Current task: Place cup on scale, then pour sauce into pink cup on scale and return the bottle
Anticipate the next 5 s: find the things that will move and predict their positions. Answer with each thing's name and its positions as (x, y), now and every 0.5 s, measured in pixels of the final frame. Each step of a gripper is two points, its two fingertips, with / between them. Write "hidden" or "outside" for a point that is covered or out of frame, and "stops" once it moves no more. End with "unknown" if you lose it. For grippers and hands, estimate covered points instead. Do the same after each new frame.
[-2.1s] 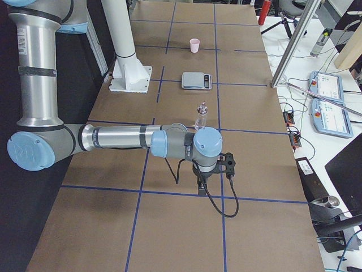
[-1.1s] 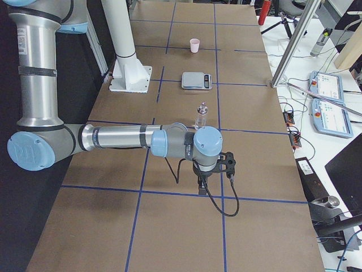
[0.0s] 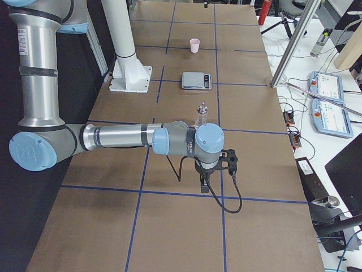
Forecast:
pink cup: (195, 45) (195, 45) (195, 45) (195, 45) (195, 45) (195, 45) (195, 45) (196, 42) (196, 51) (195, 63) (195, 66)
robot's left gripper: (209, 2)/(207, 6) (201, 22)/(202, 27) (197, 28)/(199, 33) (195, 34)/(197, 39) (193, 38)/(195, 43) (194, 41)/(195, 44) (194, 41)/(194, 41) (195, 37)/(195, 38) (198, 45)/(198, 45) (193, 60)/(194, 60) (192, 67)/(193, 67)
robot's right gripper: (203, 167)/(204, 188) (203, 168)/(203, 189) (203, 168)/(203, 189) (203, 167)/(203, 188) (203, 168)/(203, 188) (204, 167)/(204, 188) (204, 167)/(205, 187) (205, 165)/(206, 185) (206, 163)/(207, 184) (206, 161)/(207, 181) (206, 159)/(207, 180)

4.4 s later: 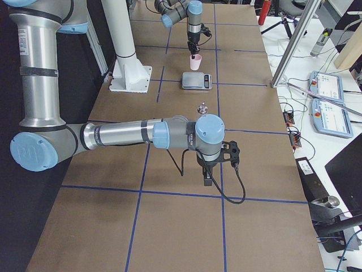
pink cup: (195, 62) (195, 66) (195, 69) stops
robot's left gripper: (194, 58)/(194, 58) (192, 67)/(193, 67) (193, 68)/(194, 69) (191, 64)/(195, 68) (187, 52)/(193, 57) (188, 36)/(192, 42) (200, 16)/(202, 22) outside/(207, 5) outside stops
robot's right gripper: (206, 161)/(207, 181) (206, 159)/(207, 180) (206, 159)/(207, 179) (207, 157)/(208, 178) (208, 142)/(209, 162) (198, 111)/(199, 128) (189, 90)/(187, 105) (184, 96)/(182, 109) (189, 106)/(188, 118) (191, 110)/(191, 123) (192, 115)/(193, 127)

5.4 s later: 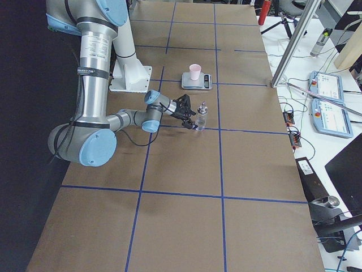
clear glass sauce bottle: (201, 117) (201, 117) (201, 117) (201, 117) (201, 117) (201, 117) (203, 115) (205, 112) (208, 109) (213, 95) (217, 80)
robot's right gripper: (195, 115)/(197, 127) (198, 113)/(200, 124) (199, 113)/(200, 125) (199, 116)/(201, 127) (200, 117)/(201, 128) (200, 117)/(202, 128) (203, 114)/(204, 125) (204, 115)/(206, 125) (211, 109)/(213, 117) (217, 92)/(219, 99) (221, 82)/(225, 86)

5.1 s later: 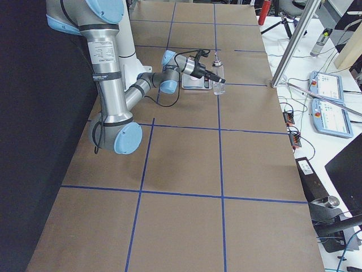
clear glass sauce bottle: (218, 76) (211, 74) (205, 71) (203, 72) (204, 73) (205, 72) (206, 71) (207, 69) stops
robot's right gripper: (221, 80)/(225, 83) (213, 74)/(216, 74) (207, 77)/(209, 73) (207, 77)/(209, 72) (208, 77)/(209, 71) (210, 75)/(211, 67) (211, 75)/(212, 66) (211, 74)/(212, 64) (211, 73)/(212, 62) (212, 70)/(212, 60) (211, 69)/(212, 58)

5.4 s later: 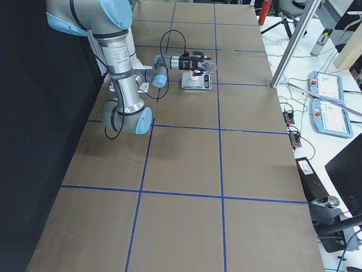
clear glass sauce bottle: (207, 66) (207, 68) (206, 67) (206, 66) (206, 70) (208, 83) (208, 96) (207, 104) (205, 112) (205, 115) (205, 115)
robot's right gripper: (211, 70)/(212, 60) (211, 72)/(212, 63) (210, 73)/(212, 65) (209, 70)/(211, 65) (207, 71)/(210, 72) (213, 83)/(214, 89) (213, 96)/(213, 103) (210, 106)/(209, 114) (209, 114)/(207, 121) (210, 116)/(208, 124) (210, 117)/(208, 124)

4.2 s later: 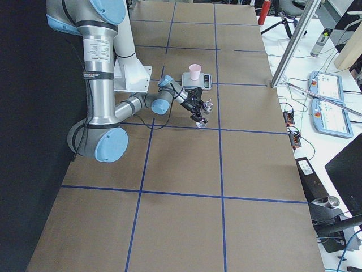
robot's right gripper: (209, 114)/(207, 122) (210, 117)/(208, 124) (210, 117)/(208, 124) (209, 117)/(207, 124) (208, 119)/(206, 127) (208, 118)/(205, 127) (207, 117)/(204, 128) (202, 116)/(199, 127) (187, 112)/(183, 122) (177, 98)/(172, 108) (183, 81)/(178, 92)

